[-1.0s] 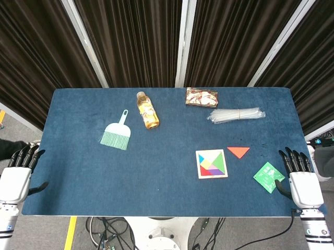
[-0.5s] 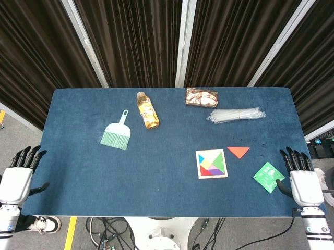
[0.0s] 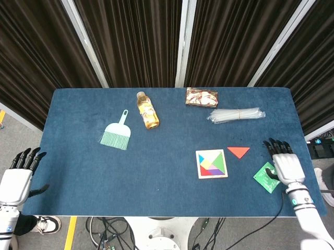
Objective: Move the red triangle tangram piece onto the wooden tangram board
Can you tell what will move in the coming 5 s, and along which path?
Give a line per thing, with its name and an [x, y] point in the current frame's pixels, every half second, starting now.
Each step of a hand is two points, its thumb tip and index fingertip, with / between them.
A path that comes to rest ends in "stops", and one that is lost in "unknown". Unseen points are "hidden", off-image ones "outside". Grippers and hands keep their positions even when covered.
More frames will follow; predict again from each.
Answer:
red triangle tangram piece: [239, 152] [239, 152] [239, 152] [239, 151] [238, 151] [238, 151] [226, 151] [214, 155] [210, 156] stops
right robot hand: [266, 169]/[264, 141] [251, 162]/[246, 136] [242, 159]/[236, 136] [241, 158]/[234, 143] [240, 158]/[234, 145] [239, 158]/[234, 144] [228, 159]/[223, 145] [216, 162]/[210, 148] [212, 164]/[205, 151] [212, 164]/[206, 151] [212, 164]/[205, 147]

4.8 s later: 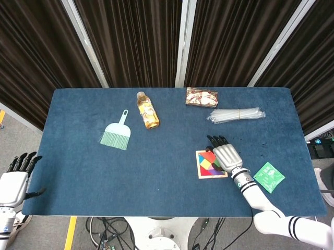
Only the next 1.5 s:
right robot hand: [212, 164]/[206, 151] [212, 163]/[204, 141] [208, 162]/[198, 137] [208, 161]/[199, 136]

